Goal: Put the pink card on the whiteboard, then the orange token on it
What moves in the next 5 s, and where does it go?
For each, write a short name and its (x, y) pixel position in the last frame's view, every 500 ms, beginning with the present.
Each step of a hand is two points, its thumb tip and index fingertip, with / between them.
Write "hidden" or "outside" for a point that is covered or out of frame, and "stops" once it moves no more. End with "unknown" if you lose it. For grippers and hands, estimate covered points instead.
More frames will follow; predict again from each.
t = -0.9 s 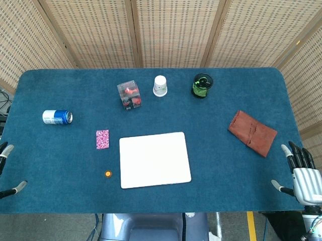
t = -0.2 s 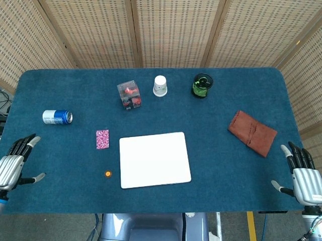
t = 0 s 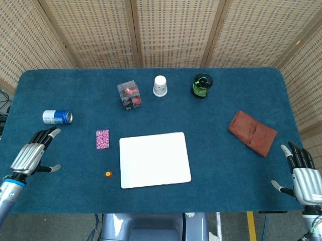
pink patterned card: (103, 139) (103, 139) (103, 139) (103, 139) (103, 139) (103, 139) (103, 139) (102, 139) (100, 138) (107, 138) (129, 149)
left robot hand: (60, 166)/(60, 130) (85, 152)/(89, 127) (96, 151)/(99, 128) (100, 150)/(103, 127) (101, 150)/(103, 129) (102, 150)/(103, 129) (102, 150)/(104, 129) (102, 149)/(103, 129) (100, 149)/(101, 129) (106, 148)/(108, 127) (127, 156)/(129, 141)

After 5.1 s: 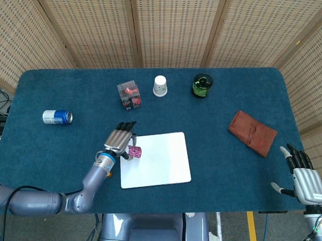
pink patterned card: (134, 152) (148, 154) stops
round orange token: (108, 174) hidden (108, 174) (108, 174) (108, 174) (108, 174) (108, 174) (108, 174) (114, 167) (132, 153) (145, 152)
left robot hand: (132, 158)/(134, 145) (142, 163)/(150, 132) (131, 166)/(141, 141) (104, 177)/(112, 161) (104, 179)/(111, 165) (105, 180)/(112, 167) (107, 180)/(113, 168) (106, 179)/(111, 169) (112, 172)/(116, 163) (131, 157)/(134, 149) (144, 157)/(148, 148)

